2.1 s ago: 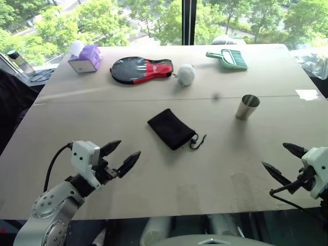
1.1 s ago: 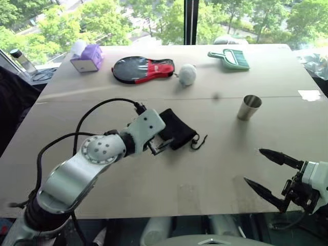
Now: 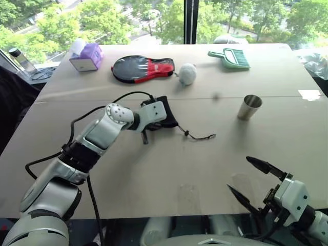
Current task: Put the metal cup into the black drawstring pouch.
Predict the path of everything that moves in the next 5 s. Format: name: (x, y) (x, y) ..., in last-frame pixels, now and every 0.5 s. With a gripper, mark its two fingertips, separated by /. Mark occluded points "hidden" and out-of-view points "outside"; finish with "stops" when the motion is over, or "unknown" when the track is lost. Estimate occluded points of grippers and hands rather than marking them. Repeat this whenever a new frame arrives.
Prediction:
black drawstring pouch: (159, 113) (158, 116) (158, 116) (158, 114) (163, 115) (169, 117) (171, 113) (174, 108) (171, 106) (165, 101) (159, 97)
metal cup: (249, 108) (249, 108) (249, 108) (249, 108) (246, 105) (247, 105) (248, 104) (205, 118) (196, 116) (191, 117) (186, 116)
left gripper: (163, 116)/(164, 124) (159, 121)/(159, 129) (163, 122)/(163, 129) (162, 120)/(162, 123) (169, 117)/(169, 120) (175, 118)/(175, 121) (177, 115)/(177, 118) (186, 107)/(186, 110) (189, 110)/(189, 112) (187, 109)/(187, 112) (181, 104)/(181, 106)
right gripper: (246, 157)/(227, 184) (238, 157)/(221, 181) (238, 152)/(219, 177) (241, 138)/(220, 160) (242, 113)/(228, 132) (244, 98)/(239, 114) (246, 100)/(242, 109) (204, 113)/(201, 117) (197, 110)/(194, 113) (191, 113)/(187, 116) (184, 112)/(180, 118)

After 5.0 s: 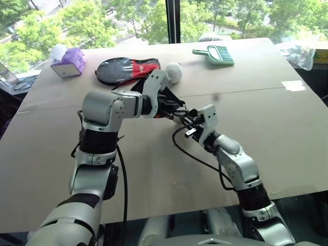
black drawstring pouch: (159, 97) (159, 119) (159, 123) (159, 124) (160, 110) (157, 104) (158, 104) (159, 104) (161, 102) (165, 104) (164, 108)
metal cup: (186, 116) (198, 115) (191, 124) (191, 119) (179, 121) (185, 112) (183, 112) (181, 112) (181, 112) (182, 115) (185, 120)
left gripper: (181, 104)/(181, 106) (176, 110)/(176, 113) (177, 115)/(177, 118) (177, 116)/(177, 119) (169, 112)/(169, 114) (167, 105)/(167, 107) (170, 106)/(170, 109) (173, 107)/(172, 110) (178, 103)/(177, 105) (182, 101)/(182, 104) (178, 107)/(178, 110)
right gripper: (184, 112)/(180, 118) (199, 110)/(196, 112) (194, 116)/(191, 118) (195, 112)/(192, 113) (181, 115)/(176, 117) (185, 108)/(180, 110) (183, 108)/(178, 111) (181, 108)/(176, 111) (182, 106)/(178, 108) (184, 109)/(180, 111) (186, 115)/(182, 117)

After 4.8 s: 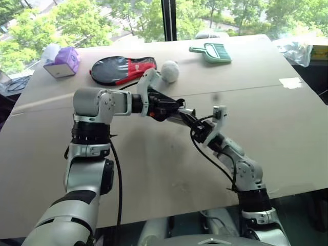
black drawstring pouch: (163, 105) (165, 111) (166, 118) (164, 111) (163, 111) (159, 108) (160, 106) (162, 109) (167, 111) (173, 111) (177, 112)
metal cup: (181, 116) (190, 125) (199, 134) (196, 129) (197, 121) (210, 124) (211, 125) (210, 127) (206, 125) (199, 120) (198, 121)
left gripper: (180, 104)/(180, 107) (175, 112)/(174, 115) (170, 120)/(169, 123) (172, 115)/(172, 117) (173, 111)/(173, 113) (166, 111)/(166, 113) (165, 115)/(165, 117) (165, 115)/(165, 119) (172, 116)/(172, 119) (183, 115)/(183, 117) (190, 115)/(190, 118)
right gripper: (182, 111)/(179, 113) (191, 121)/(188, 124) (200, 131)/(196, 134) (195, 125)/(191, 130) (196, 117)/(191, 122) (209, 121)/(204, 127) (210, 122)/(204, 128) (208, 123)/(203, 129) (204, 121)/(198, 127) (197, 116)/(193, 121) (198, 118)/(195, 122)

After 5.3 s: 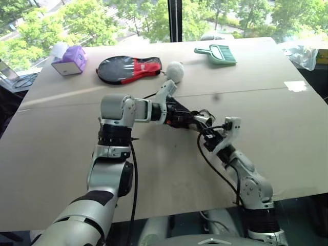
black drawstring pouch: (179, 113) (180, 113) (181, 113) (182, 115) (182, 120) (184, 118) (183, 111) (180, 110) (183, 110) (190, 113) (190, 114)
metal cup: (198, 121) (191, 118) (187, 117) (184, 118) (184, 122) (185, 126) hidden hidden hidden hidden hidden
left gripper: (194, 115)/(194, 118) (193, 110)/(193, 113) (194, 108)/(194, 111) (192, 109)/(192, 112) (189, 116)/(189, 118) (186, 116)/(186, 118) (182, 106)/(182, 109) (178, 101)/(178, 104) (182, 102)/(185, 109) (199, 99)/(206, 113) (215, 93)/(221, 106)
right gripper: (199, 118)/(196, 122) (193, 117)/(188, 121) (186, 115)/(181, 121) (181, 113)/(175, 119) (179, 116)/(174, 123) (186, 118)/(178, 134) (199, 114)/(188, 134) (205, 112)/(197, 121) (215, 104)/(213, 107) (229, 83)/(227, 86) (228, 78)/(226, 82)

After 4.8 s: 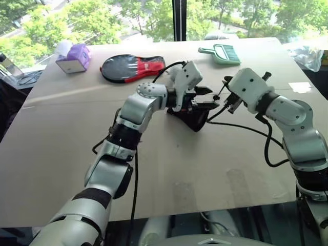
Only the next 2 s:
left gripper: (213, 91)/(220, 105) (211, 103)/(216, 111) (206, 119)/(207, 121) (171, 121)/(181, 129) (134, 131)/(151, 142)
right gripper: (225, 77)/(223, 81) (241, 81)/(240, 85) (263, 86)/(262, 89) (271, 115)/(259, 126) (279, 139)/(258, 156)

